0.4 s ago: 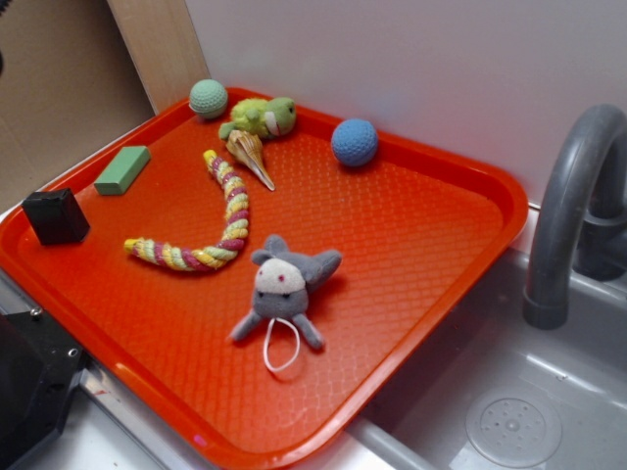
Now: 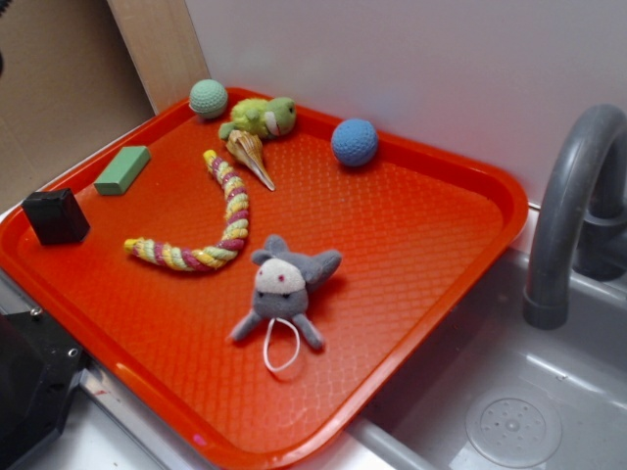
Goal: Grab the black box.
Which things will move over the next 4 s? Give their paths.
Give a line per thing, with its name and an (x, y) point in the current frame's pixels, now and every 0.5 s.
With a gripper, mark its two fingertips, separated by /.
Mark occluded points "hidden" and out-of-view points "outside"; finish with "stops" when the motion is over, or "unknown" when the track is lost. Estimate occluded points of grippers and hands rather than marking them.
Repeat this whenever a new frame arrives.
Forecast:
black box: (56, 216) (56, 216) (56, 216) (56, 216) (56, 216) (56, 216) (58, 216) (62, 161) (65, 106)
robot's right gripper: outside (4, 49)/(1, 91) outside (33, 146)/(17, 185) (34, 146)/(18, 185) (39, 170)/(22, 211) (70, 205)/(57, 244) (67, 199)/(55, 226) (53, 79)/(58, 101)

